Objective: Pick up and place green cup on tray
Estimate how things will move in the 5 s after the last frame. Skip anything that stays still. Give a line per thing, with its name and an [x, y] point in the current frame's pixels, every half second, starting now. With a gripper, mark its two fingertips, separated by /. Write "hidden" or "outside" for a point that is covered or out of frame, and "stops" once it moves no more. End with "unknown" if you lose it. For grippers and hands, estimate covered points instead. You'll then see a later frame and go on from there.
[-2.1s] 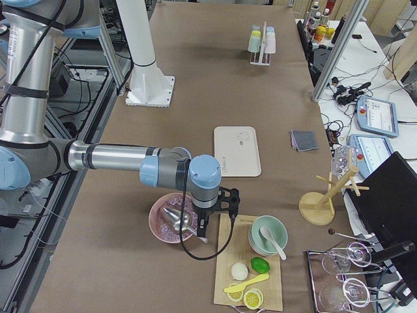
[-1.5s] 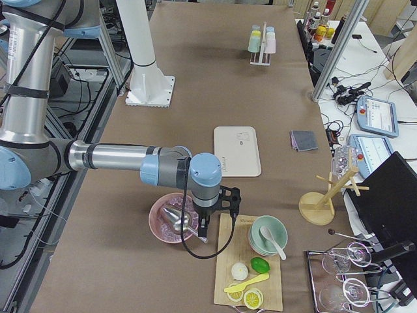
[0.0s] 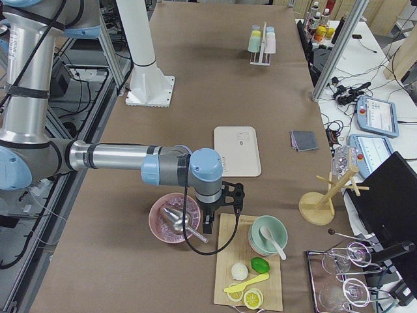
robot's left gripper: outside outside outside outside outside [237, 3]/[241, 8] [234, 17]/[235, 23] [226, 27]/[224, 33] [226, 33]/[218, 40] [236, 30]/[223, 37] [236, 33]/[225, 39]
robot's right gripper: [212, 205]/[210, 229] [214, 202]/[211, 226] [220, 188]/[217, 210] [232, 176]/[230, 196] [245, 165]/[244, 183] [243, 166]/[244, 183] [239, 172]/[240, 187] [238, 172]/[239, 182] [237, 172]/[238, 180] [237, 174]/[238, 179] [237, 175]/[237, 175]

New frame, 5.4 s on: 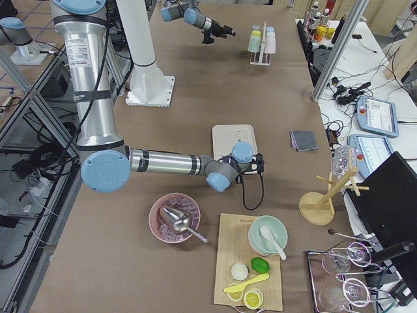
cream rectangular tray: [235, 149] [241, 136] [246, 124] [248, 109] [247, 93] [243, 86] [236, 87] [230, 88] stops
robot's left gripper: [236, 35]/[228, 37] [238, 38]/[232, 35] [240, 44]/[235, 40] [243, 44]/[239, 38] [249, 43]/[244, 38] [253, 44]/[247, 38] [254, 47]/[249, 41] [256, 46]/[250, 40] [258, 45]/[252, 39] [259, 47]/[253, 41] [260, 45]/[256, 41]
robot's right gripper: [237, 174]/[237, 175] [240, 169]/[240, 170] [247, 151]/[247, 151] [248, 127]/[248, 127] [246, 107]/[245, 107] [239, 101]/[239, 102] [232, 103]/[232, 104] [228, 104]/[228, 105] [228, 105]/[228, 106] stops

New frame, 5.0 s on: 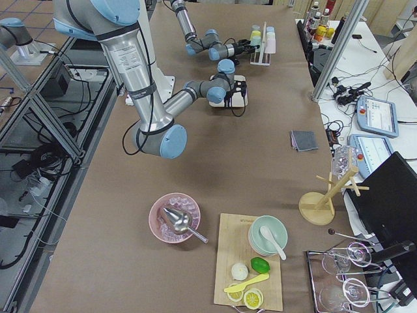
light green cup: [255, 43] [256, 39] [256, 34] [256, 28] [257, 22] [253, 35] [249, 51] [245, 62] [241, 72] [236, 79] [232, 82]
robot's left gripper: [260, 46]/[255, 41] [262, 41]/[257, 36] [261, 36]/[257, 31] [260, 29]/[256, 24] [260, 22]/[257, 19] [261, 31]/[257, 33] [258, 46]/[252, 54] [251, 63]/[243, 70] [247, 74]/[238, 79] [240, 80]/[231, 84] [236, 85]/[227, 88]
robot's right gripper: [228, 107]/[228, 108] [228, 107]/[228, 108] [228, 103]/[228, 112] [233, 103]/[233, 115] [242, 109]/[243, 122] [243, 120]/[245, 133] [237, 148]/[240, 164] [225, 177]/[227, 197] [218, 201]/[220, 224] [217, 205]/[218, 228] [217, 206]/[218, 229]

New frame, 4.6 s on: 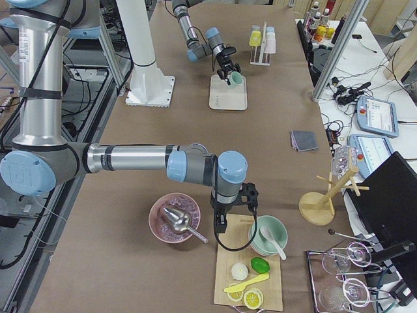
light green cup: [235, 80] [232, 83] [229, 85] [228, 86] stops
robot's left gripper: [240, 81]/[231, 85] [236, 85]/[227, 88] [234, 88]/[225, 91] [233, 88]/[224, 91] [233, 88]/[224, 91] [235, 86]/[223, 90] [236, 84]/[223, 88] [237, 79]/[223, 84] [244, 64]/[231, 71] [269, 32]/[260, 40] [271, 12]/[267, 20]

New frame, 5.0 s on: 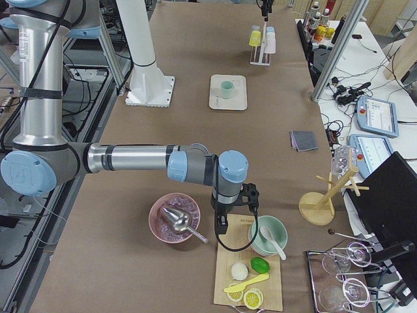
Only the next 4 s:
robot's left gripper: [271, 13]/[267, 21] outside/[261, 3] outside/[240, 2] outside/[238, 0] stops

